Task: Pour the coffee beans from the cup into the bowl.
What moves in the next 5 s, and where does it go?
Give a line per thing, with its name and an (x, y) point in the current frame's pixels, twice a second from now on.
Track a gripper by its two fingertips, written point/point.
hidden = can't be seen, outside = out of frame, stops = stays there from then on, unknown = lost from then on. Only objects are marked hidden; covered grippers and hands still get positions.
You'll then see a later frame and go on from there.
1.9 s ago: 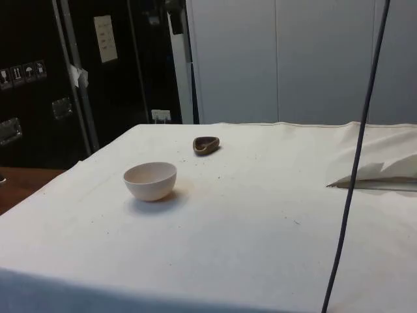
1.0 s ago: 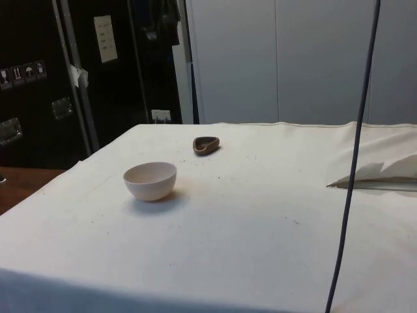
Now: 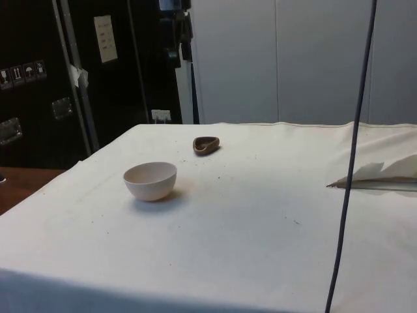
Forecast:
robot gripper: (175, 67)/(188, 59) (186, 80)/(195, 70) (192, 93)/(201, 83) (199, 103)/(209, 92) (204, 110)/(215, 98) (205, 118)/(216, 108) (204, 127)/(216, 118) (204, 134)/(216, 125) (206, 138)/(217, 129) (205, 140)/(216, 130) (205, 140)/(215, 132)

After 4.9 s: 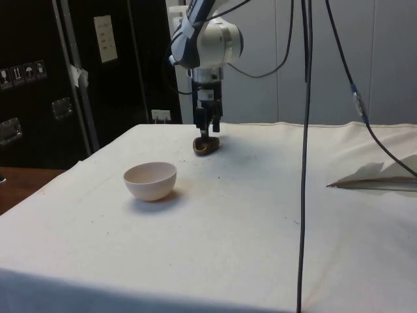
small brown triangular cup: (206, 145) (208, 142) (205, 140) (202, 136) (195, 127) (189, 120) (184, 118) (180, 111) (178, 108) (175, 105) (170, 105)
robot gripper: (205, 141)/(216, 132) (209, 138)/(212, 136) (207, 136)/(210, 134) (204, 133)/(207, 130) (197, 124)/(200, 121) (191, 116)/(194, 114) (186, 114)/(189, 111) (182, 108)/(185, 105) (180, 104)/(182, 101) (178, 101)/(180, 98) (173, 100)/(175, 97)

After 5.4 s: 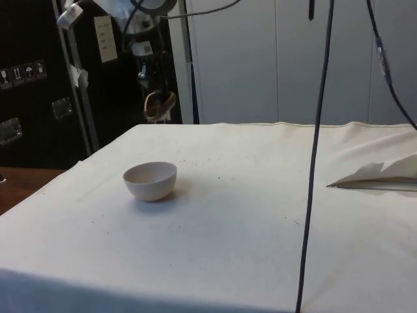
small brown triangular cup: (160, 106) (154, 108) (153, 109) (155, 111) (153, 115) (152, 117) (150, 123) (149, 128) stops
robot gripper: (162, 101)/(165, 98) (157, 102)/(160, 99) (157, 103)/(159, 100) (158, 105)/(161, 102) (156, 108)/(158, 104) (155, 109)/(156, 105) (152, 115)/(153, 111) (150, 120)/(151, 115) (149, 118)/(150, 114) stops

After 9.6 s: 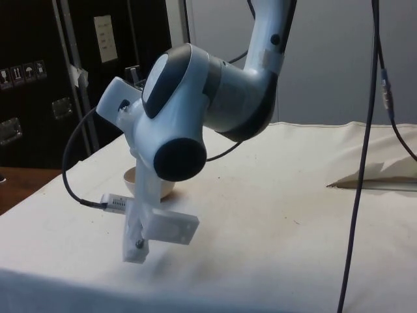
robot gripper: (149, 113)/(150, 108) (149, 113)/(150, 108) (150, 113)/(150, 108) (150, 112)/(151, 108) (152, 109)/(152, 105) (153, 109)/(153, 104) (155, 109)/(155, 104) (156, 107)/(157, 103) (159, 104)/(160, 100) (162, 102)/(162, 98) (164, 102)/(164, 97)

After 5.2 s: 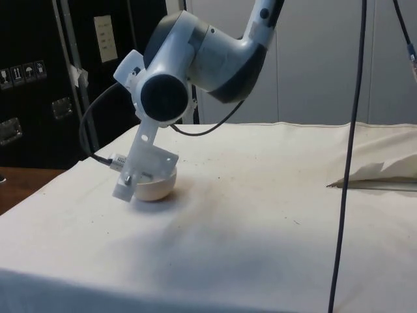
small brown triangular cup: hidden (167, 110) (170, 114) (171, 118) (172, 122) (173, 125) (176, 128) (180, 130) (185, 133) (189, 135) (194, 137)
robot gripper: (165, 102)/(166, 97) (167, 103)/(168, 98) (169, 107)/(170, 102) (170, 110)/(171, 106) (171, 114)/(172, 110) (173, 117)/(173, 113) (175, 120)/(176, 116) (179, 122)/(180, 118) (184, 125)/(185, 121) (189, 128)/(189, 124) (193, 130)/(194, 126)

